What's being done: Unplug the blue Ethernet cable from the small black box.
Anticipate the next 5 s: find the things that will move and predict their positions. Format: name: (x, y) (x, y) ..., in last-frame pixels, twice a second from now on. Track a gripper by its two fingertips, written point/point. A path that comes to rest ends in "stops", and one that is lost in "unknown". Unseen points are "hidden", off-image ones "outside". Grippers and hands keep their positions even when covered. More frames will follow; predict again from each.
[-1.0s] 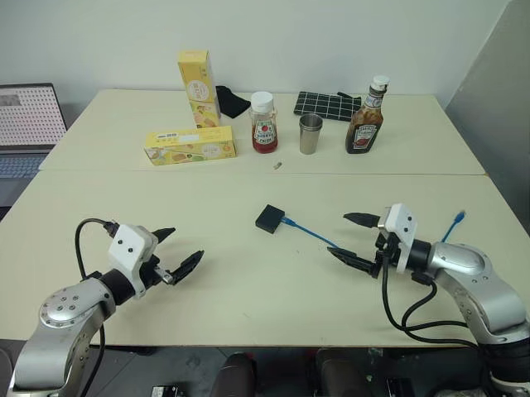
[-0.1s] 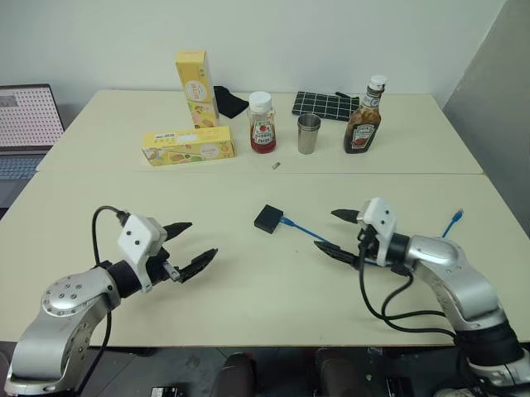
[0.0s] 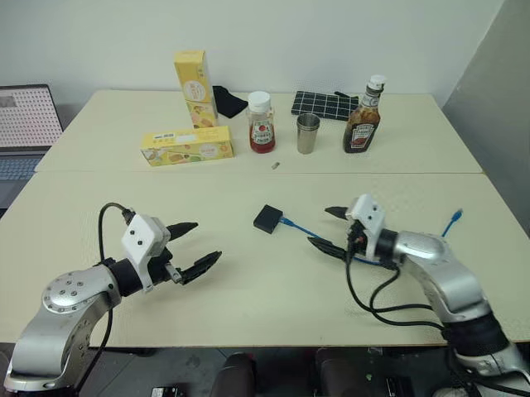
small black box: (268, 218) (269, 217) (270, 215) (262, 215) (243, 228) (241, 230) (244, 229) (260, 238) (263, 244) (264, 245) (256, 255)
blue Ethernet cable: (375, 246) (376, 245) (376, 244) (372, 240) (361, 233) (359, 233) (361, 233) (369, 236) (372, 239) (372, 240) (374, 245)
left gripper: (198, 224)/(222, 252) (197, 221)/(220, 247) (197, 218)/(219, 241) (202, 216)/(222, 235) (234, 224)/(247, 241) (241, 224)/(247, 236) (245, 226)/(250, 235) (263, 232)/(264, 244) (267, 237)/(267, 250) (267, 239)/(267, 252) (259, 248)/(260, 262)
right gripper: (324, 209)/(307, 237) (311, 210)/(299, 229) (298, 211)/(291, 221) (282, 208)/(279, 215) (262, 211)/(263, 220) (260, 212)/(262, 223) (269, 208)/(272, 231) (286, 220)/(282, 250) (285, 227)/(278, 254) (283, 235)/(279, 246) (290, 243)/(288, 251)

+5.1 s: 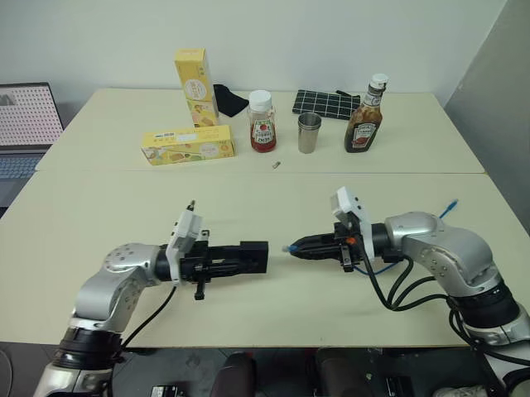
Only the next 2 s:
small black box: (254, 257) (228, 245) (203, 218) (160, 196) (152, 205)
blue Ethernet cable: (374, 246) (382, 230) stops
left gripper: (257, 251)/(258, 264) (230, 241)/(234, 251) (204, 214)/(210, 223) (155, 196)/(169, 202) (142, 219)/(168, 225)
right gripper: (291, 245)/(290, 252) (302, 196)/(298, 202) (306, 187)/(292, 204) (269, 198)/(259, 233) (274, 212)/(263, 246)

